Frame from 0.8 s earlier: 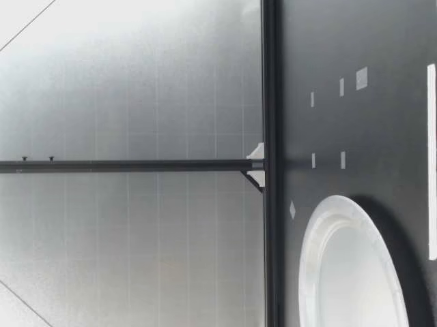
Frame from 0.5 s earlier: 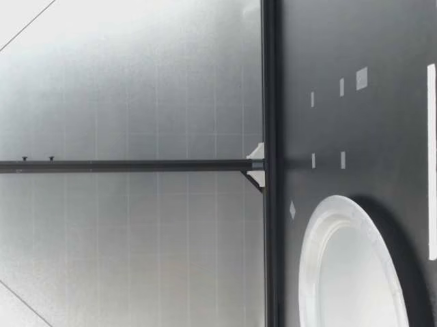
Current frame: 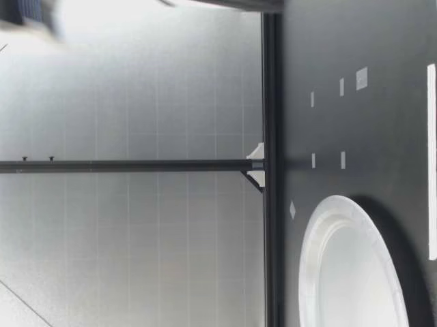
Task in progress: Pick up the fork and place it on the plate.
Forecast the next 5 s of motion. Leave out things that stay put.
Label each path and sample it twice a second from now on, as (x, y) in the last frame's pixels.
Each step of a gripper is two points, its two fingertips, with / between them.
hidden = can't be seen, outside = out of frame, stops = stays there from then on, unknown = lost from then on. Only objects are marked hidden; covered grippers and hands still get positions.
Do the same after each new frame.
silver fork: hidden hidden hidden hidden (169, 151) (105, 204) (58, 240) (52, 239) (49, 238) (57, 237) (60, 238)
black and white gripper: (282, 7)/(279, 0) (377, 5)/(370, 0) (428, 4)/(421, 0) (436, 4)/(433, 0) (274, 80)/(280, 75) (98, 187)/(111, 183) (49, 225)/(65, 221) (45, 225)/(62, 221) (42, 224)/(60, 221) (52, 225)/(70, 224) (44, 231)/(90, 228)

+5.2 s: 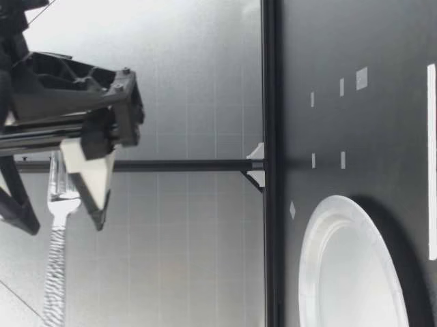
silver fork: (59, 238) (251, 269) (303, 294) (355, 319) (374, 323) (376, 323) (378, 323) hidden hidden hidden hidden
black and white gripper: (34, 233)/(99, 229) (0, 228)/(55, 226) (57, 199)/(111, 203) (113, 171)/(167, 179) (132, 170)/(184, 179) (134, 170)/(186, 179) (135, 171)/(187, 180) (137, 171)/(188, 180) (138, 172)/(190, 181) (142, 179)/(190, 187) (140, 181)/(173, 198)

